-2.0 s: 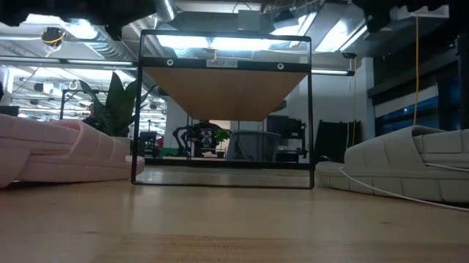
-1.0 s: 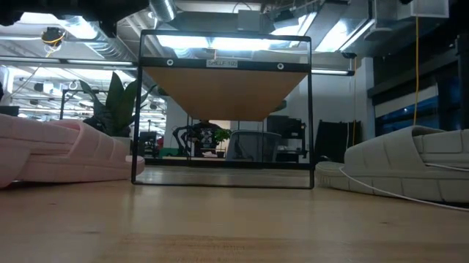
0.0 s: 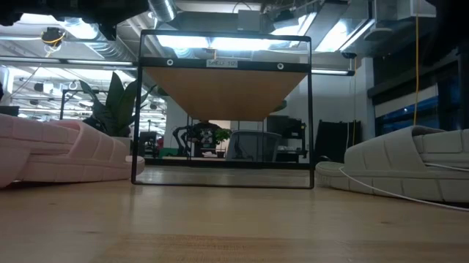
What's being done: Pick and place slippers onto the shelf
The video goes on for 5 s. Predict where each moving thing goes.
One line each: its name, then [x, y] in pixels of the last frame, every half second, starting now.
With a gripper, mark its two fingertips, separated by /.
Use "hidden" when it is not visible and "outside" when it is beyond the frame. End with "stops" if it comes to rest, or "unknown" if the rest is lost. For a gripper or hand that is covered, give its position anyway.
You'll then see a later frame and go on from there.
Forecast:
white slippers: [414, 165] [414, 165] [414, 165] [415, 166] [410, 166] [405, 165] [402, 166] [398, 166] [397, 166] [396, 160] [394, 133]
robot's right gripper: [463, 78]/[424, 71] [446, 124]/[408, 107] [437, 141]/[400, 122] [425, 163]/[394, 139] [403, 159]/[383, 136] [389, 156]/[375, 135] [366, 152]/[362, 139] [360, 163]/[358, 153] [358, 161]/[357, 155] [359, 159]/[359, 158] [367, 134]/[367, 134]

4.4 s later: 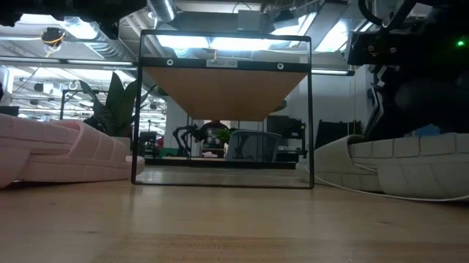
white slippers: [396, 166] [395, 139] [393, 111] [381, 66] [366, 23] [342, 26] [317, 27] [292, 31] [271, 49] [260, 56] [249, 63]
robot's right gripper: [359, 159]/[358, 159] [365, 138]/[365, 138] [364, 102]/[364, 102] [357, 44]/[357, 44] outside outside [289, 2]/[289, 2] [270, 6]/[270, 6] [249, 34]/[249, 34] [238, 34]/[238, 33] [228, 50]/[228, 50]

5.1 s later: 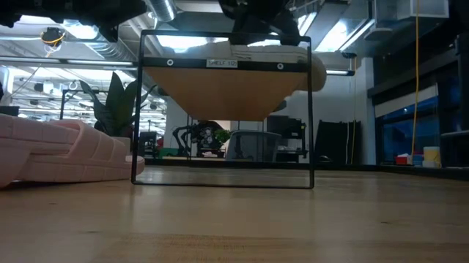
white slippers: [247, 64] [239, 67] [230, 70] [225, 71] [221, 71] [217, 72] [213, 74] stops
robot's right gripper: [227, 52]/[227, 52] [217, 49]/[216, 49] [209, 55]/[209, 55] [203, 65]/[202, 64] [202, 55]/[201, 53] [206, 57]/[200, 54] [207, 23]/[202, 20] outside [219, 19]/[213, 23] [216, 23]/[214, 25] [219, 58]/[219, 58]

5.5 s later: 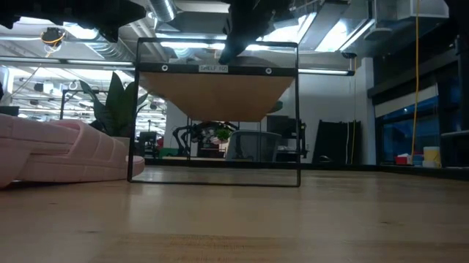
white slippers: [213, 77] [224, 83] stops
wooden shelf with black frame: [218, 113] [227, 115] stops
robot's right gripper: [221, 68]/[221, 68] [227, 73]/[227, 73] [231, 70]/[231, 70] [235, 71]/[235, 71] [231, 52]/[231, 52] outside outside [313, 6]/[312, 7] [289, 36]/[289, 37] [274, 68]/[274, 68] [274, 74]/[274, 74]

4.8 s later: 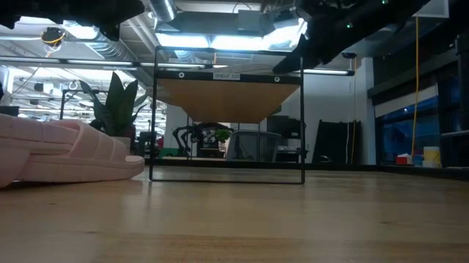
robot's left gripper: [143, 7]/[142, 6] [143, 7]/[142, 6] [143, 7]/[142, 6] [146, 7]/[145, 6] outside outside [104, 12]/[102, 10] [101, 37]/[99, 36] [103, 36]/[96, 30] [108, 43]/[84, 24] [85, 90]/[54, 85]
robot's right gripper: [274, 73]/[274, 73] [274, 75]/[274, 75] [282, 31]/[282, 31] outside outside outside outside outside [347, 3]/[345, 4] stops

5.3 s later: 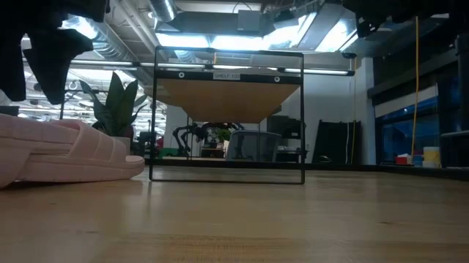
pink slippers: [53, 151] [53, 151] [53, 151] [53, 152] [54, 153] [61, 153] [62, 154] [62, 155] [68, 156] [62, 150] [54, 117]
robot's left gripper: [58, 104]/[25, 102] [69, 101]/[41, 96] [72, 115]/[46, 123] [79, 116]/[58, 128] [87, 124]/[69, 142] [95, 129]/[82, 148] [102, 127]/[94, 146] [103, 135]/[98, 152] [103, 146]/[103, 146] [93, 137]/[93, 137] [83, 110]/[83, 110]
robot's right gripper: [345, 1]/[343, 2] [345, 2]/[343, 4] [345, 6]/[344, 7] [346, 6]/[344, 7] [346, 7]/[344, 9] [346, 7]/[344, 9] [346, 7]/[344, 9] [346, 6]/[345, 8] [343, 15]/[341, 16] stops

